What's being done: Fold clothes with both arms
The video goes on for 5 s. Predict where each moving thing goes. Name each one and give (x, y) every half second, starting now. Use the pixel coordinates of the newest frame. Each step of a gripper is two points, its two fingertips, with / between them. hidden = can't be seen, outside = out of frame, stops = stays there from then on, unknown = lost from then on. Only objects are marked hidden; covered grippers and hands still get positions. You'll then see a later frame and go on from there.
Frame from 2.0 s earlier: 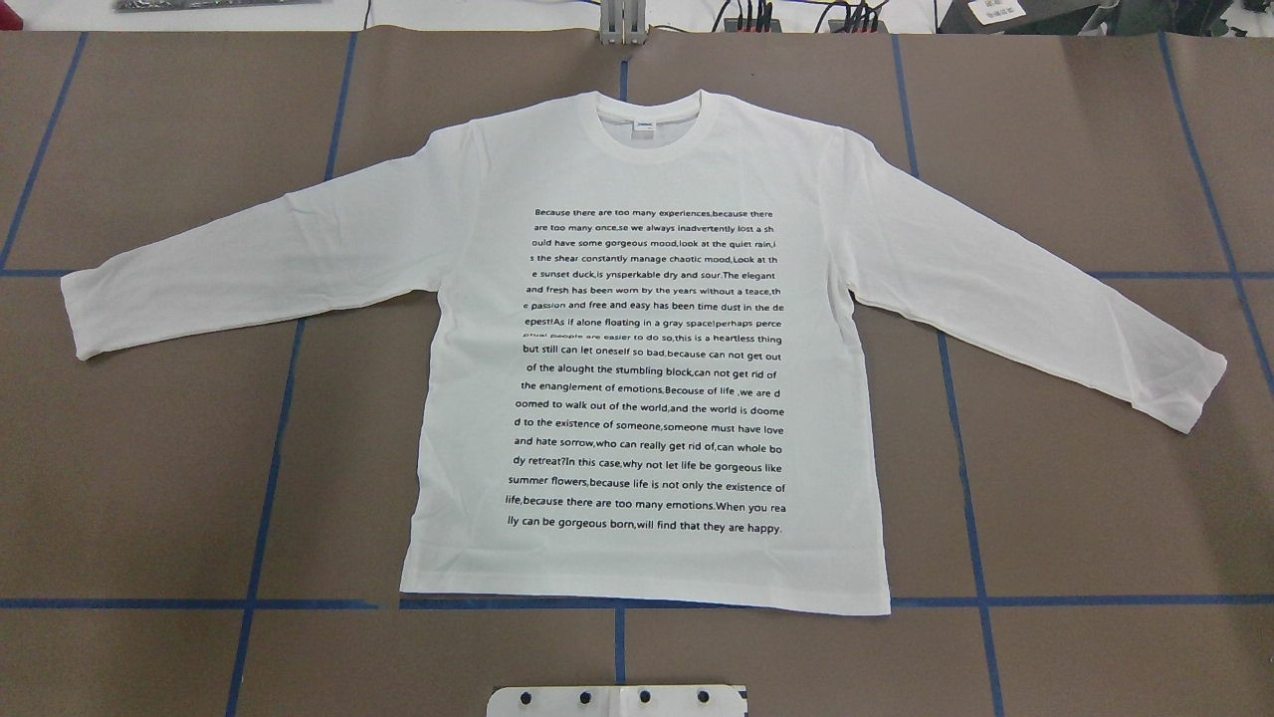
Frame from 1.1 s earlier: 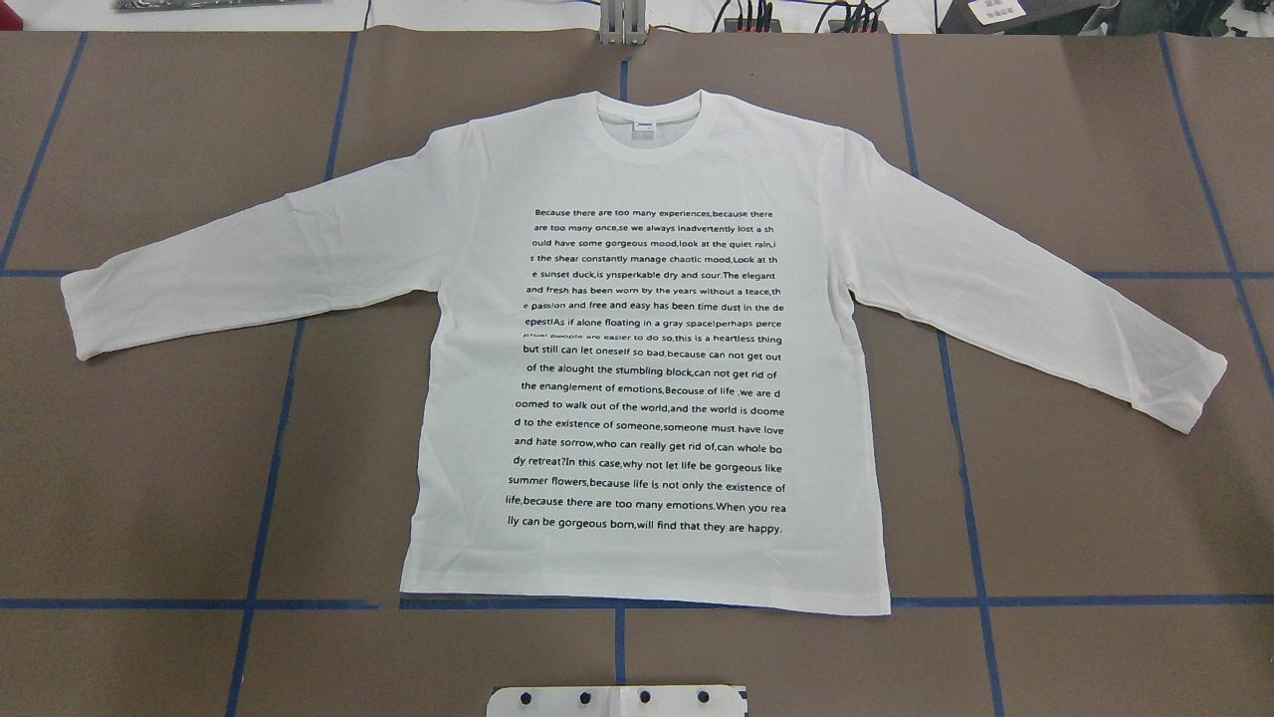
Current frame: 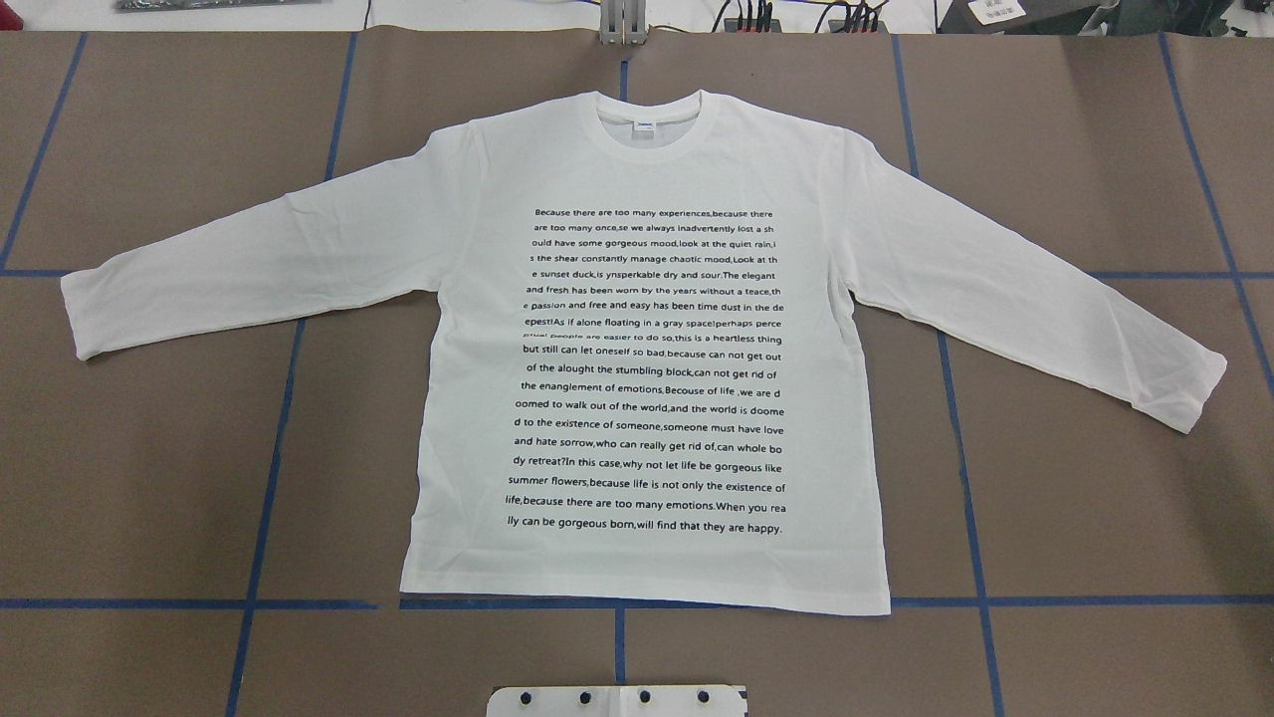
white long-sleeve shirt with black text: (643, 337) (643, 337) (643, 337) (643, 337) (643, 337) (643, 337) (640, 336) (635, 334) (629, 333) (614, 333) (604, 337)
robot's right gripper: outside (1260, 324)/outside (1190, 366)/(1258, 368) (1166, 392)/(1226, 393) (1164, 407)/(1217, 408) (1174, 410)/(1194, 411) (1170, 396)/(1171, 396) (1113, 301)/(1114, 301) (991, 161)/(992, 161) (806, 84)/(807, 84) (647, 53)/(648, 53)

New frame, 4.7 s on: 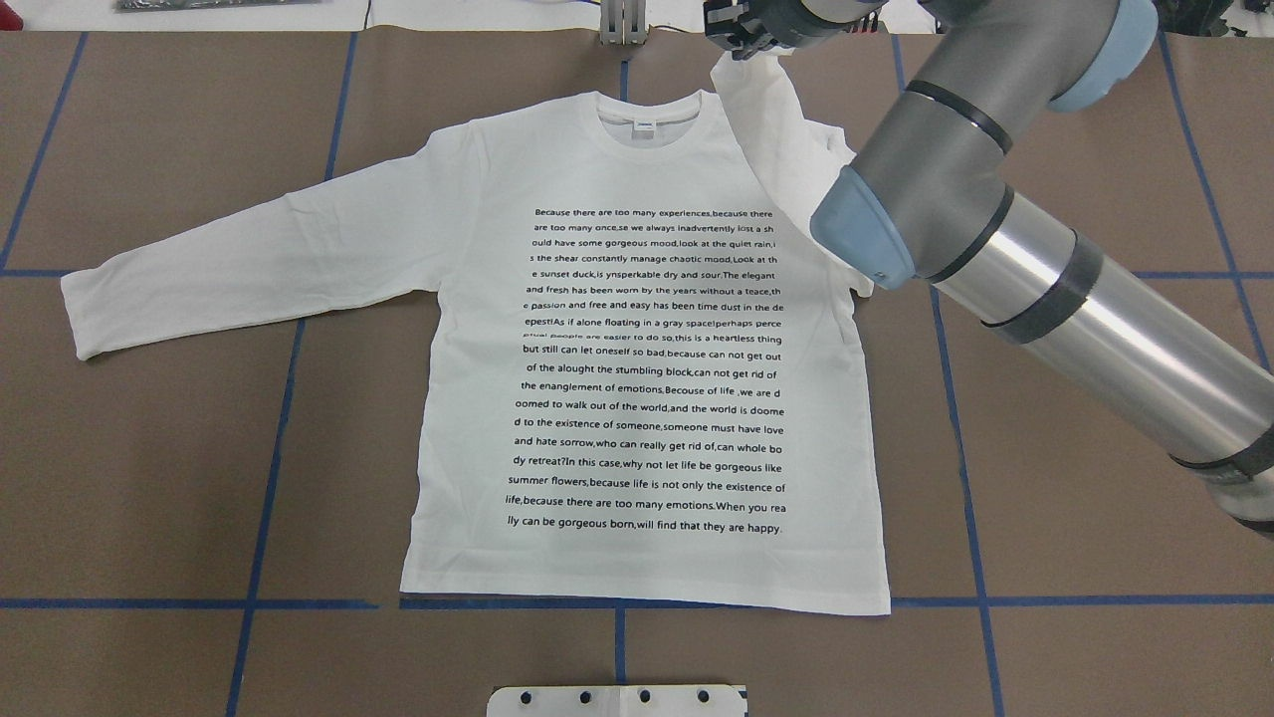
robot's left gripper: outside outside outside outside outside outside outside outside (1, 340)/(65, 351) (56, 358)/(113, 365) (76, 340)/(123, 346)
robot's right gripper: (732, 51)/(733, 51) (589, 91)/(590, 91) (530, 163)/(531, 163) (486, 218)/(488, 218) (470, 244)/(489, 241) (470, 236)/(546, 227) (591, 189)/(670, 184) (826, 178)/(904, 159) (965, 191)/(1043, 167) stops

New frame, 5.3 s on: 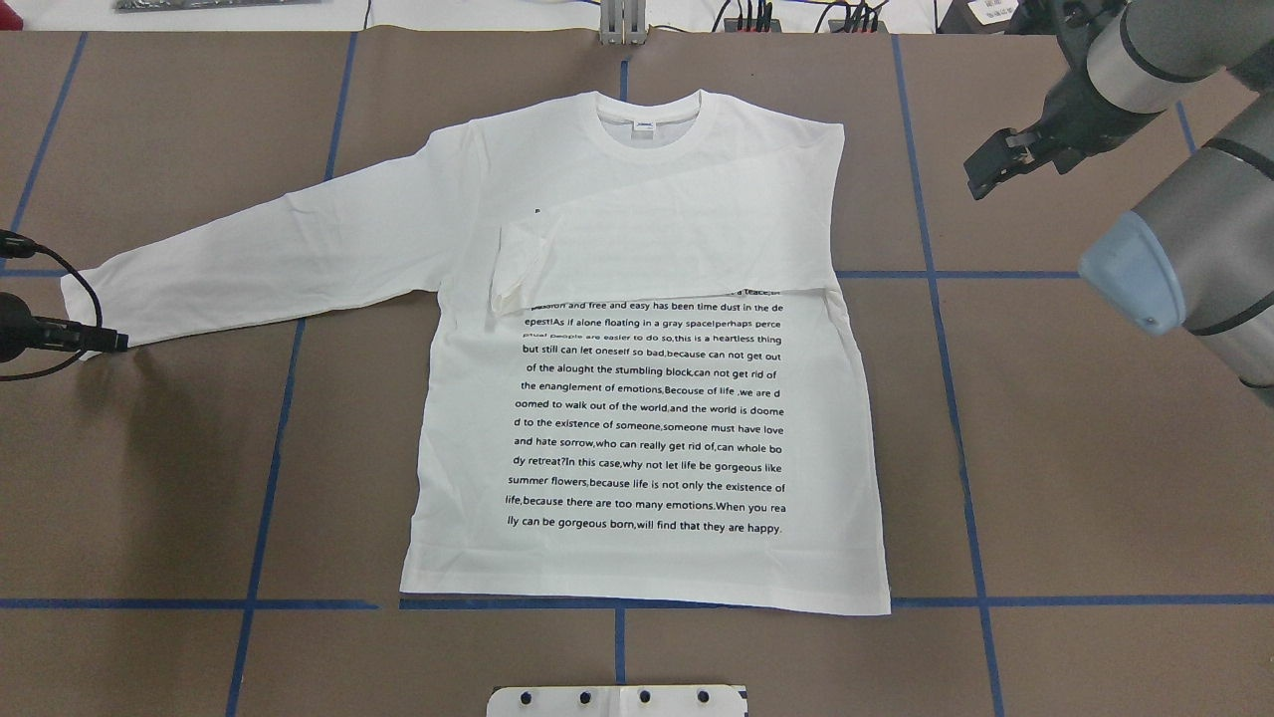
white long-sleeve shirt with black text: (595, 345) (595, 345) (596, 345) (605, 346) (620, 348) (634, 351) (641, 354) stops
robot's left gripper: (77, 337)/(123, 343) (86, 342)/(111, 345) (104, 334)/(105, 335) (160, 291)/(160, 291) (301, 212)/(302, 211) (478, 138)/(479, 137) (594, 103)/(595, 102) (690, 215)/(691, 215) (706, 294)/(708, 293) (658, 319)/(724, 297) (518, 296)/(592, 291)
robot's right gripper: (974, 192)/(1052, 168) (973, 192)/(1051, 169) (972, 191)/(1050, 168) (971, 190)/(1049, 167) (970, 189)/(1048, 166) (970, 189)/(1048, 166) (970, 189)/(1048, 166) (970, 189)/(1048, 166) (971, 190)/(1049, 167) (940, 197)/(1018, 176) (817, 208)/(896, 195)

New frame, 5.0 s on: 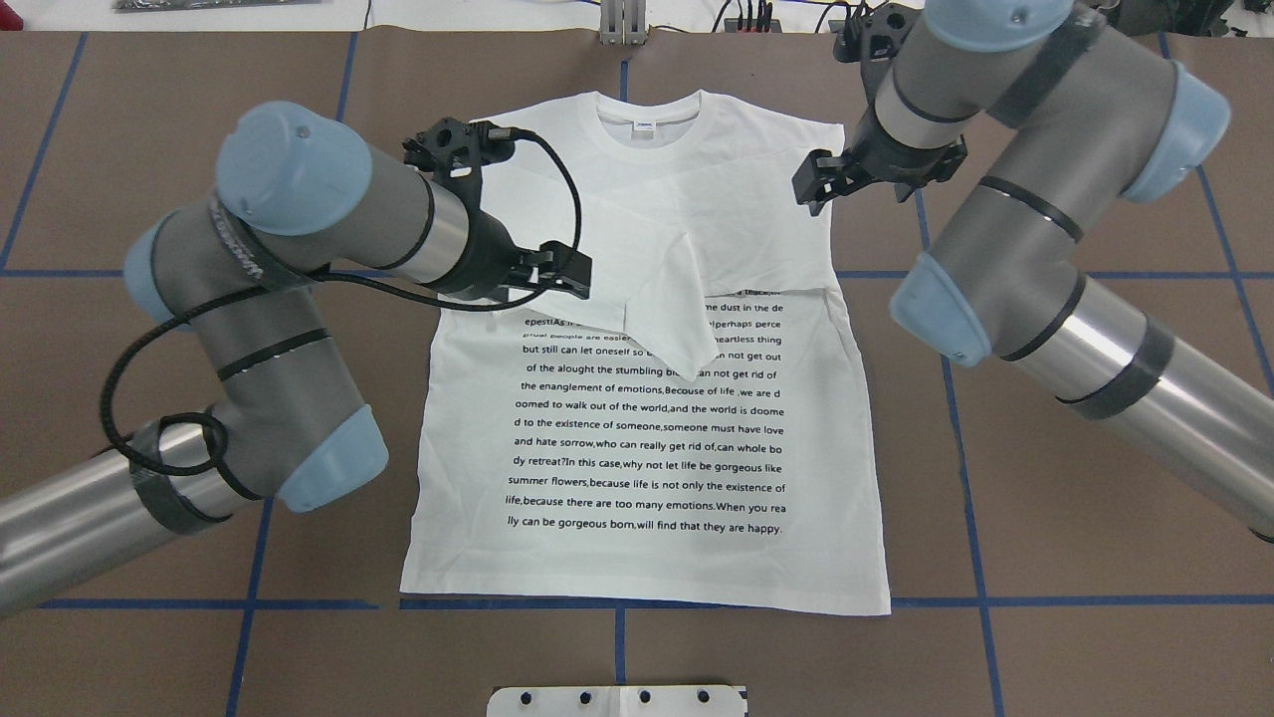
robot's left gripper: (513, 294)/(587, 290) (380, 243)/(450, 256) (367, 239)/(436, 253) stops
robot's right gripper: (812, 208)/(891, 195) (677, 222)/(753, 214) (633, 247)/(705, 238) (649, 242)/(716, 229) (658, 241)/(723, 227) (662, 239)/(727, 225) (667, 242)/(731, 227) (678, 249)/(741, 230) (715, 243)/(774, 209) (750, 223)/(806, 181) (688, 233)/(752, 205)

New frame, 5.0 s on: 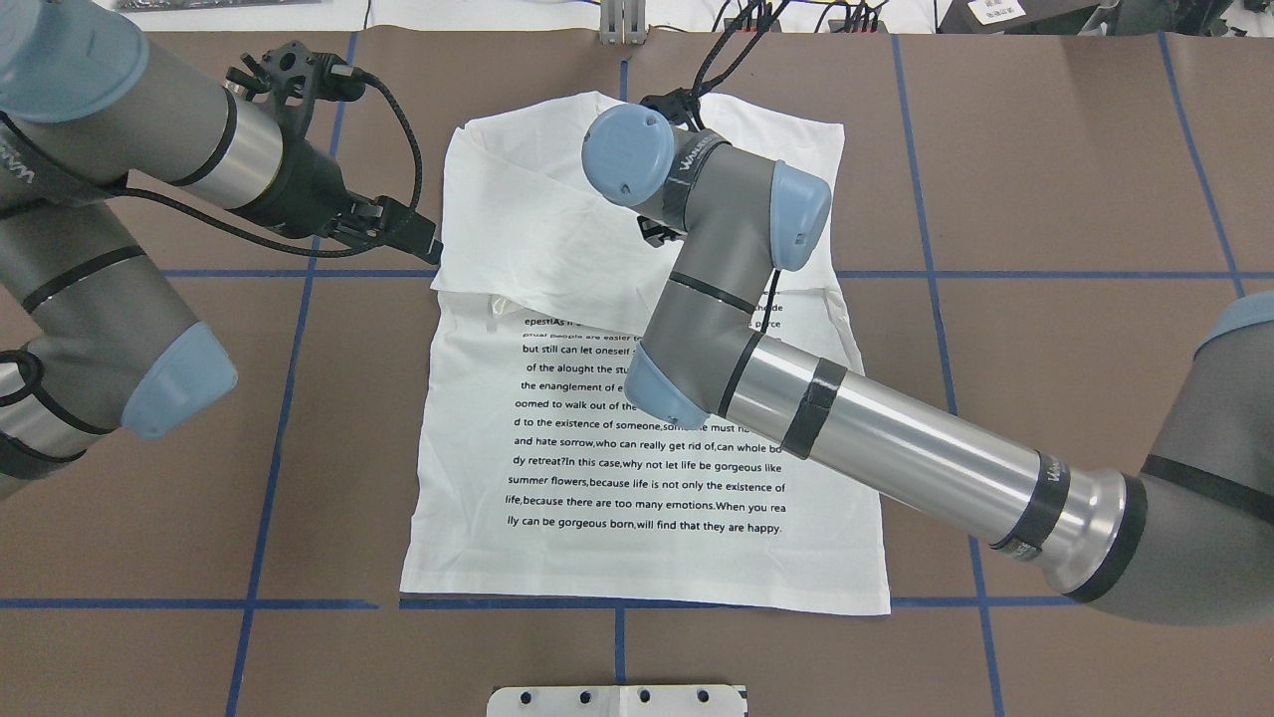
robot's right gripper: (686, 235)/(750, 206) (636, 274)/(700, 254) (632, 283)/(689, 267) (631, 280)/(674, 268) (628, 280)/(669, 270) (632, 280)/(661, 273) (639, 280)/(652, 277) (651, 278)/(653, 277) (714, 269)/(715, 268) (763, 267)/(764, 267) (781, 270)/(783, 269)

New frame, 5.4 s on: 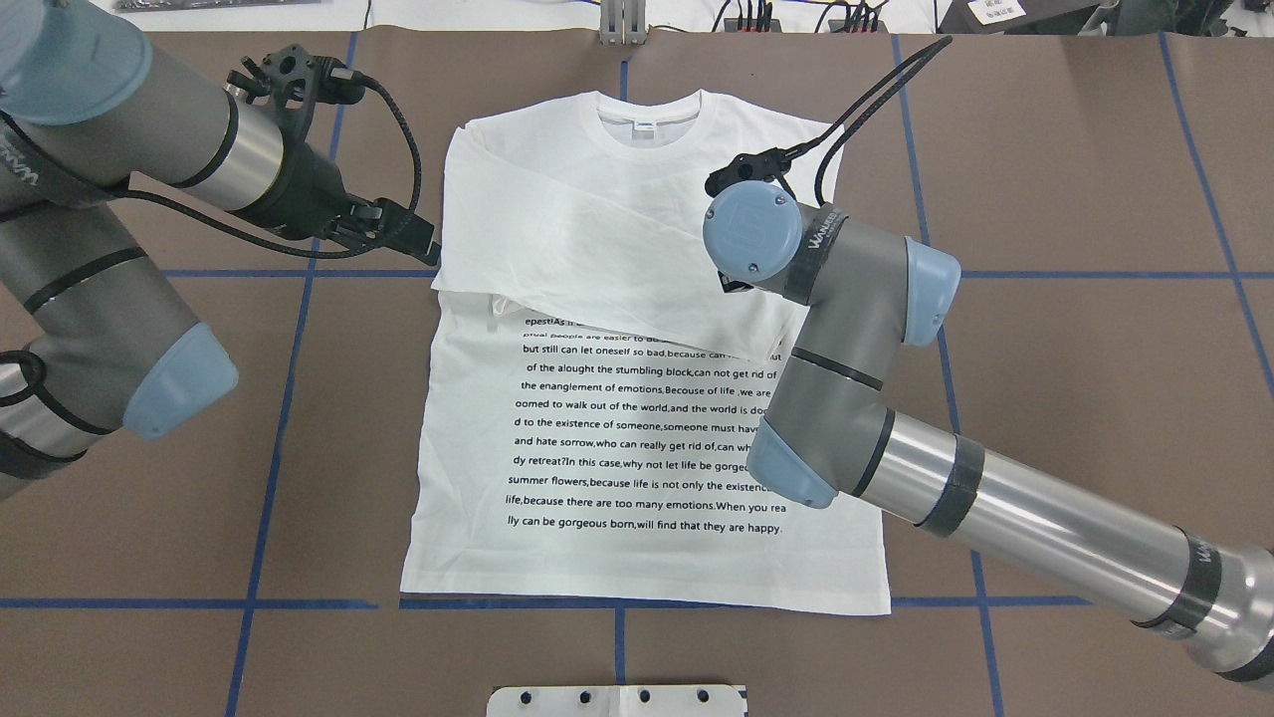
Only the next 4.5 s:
robot's left gripper: (366, 243)/(435, 257) (351, 268)/(422, 278) (349, 392)/(424, 397) (365, 503)/(441, 507) (387, 548)/(435, 551) (401, 563)/(429, 565) (411, 570)/(420, 571) stops
robot's right gripper: (771, 277)/(804, 265) (774, 323)/(850, 305) (799, 433)/(877, 427) (813, 478)/(891, 474) (812, 481)/(891, 478) (812, 483)/(891, 479) (815, 487)/(893, 483) (820, 506)/(898, 503) (837, 544)/(909, 543) (846, 585)/(912, 583)

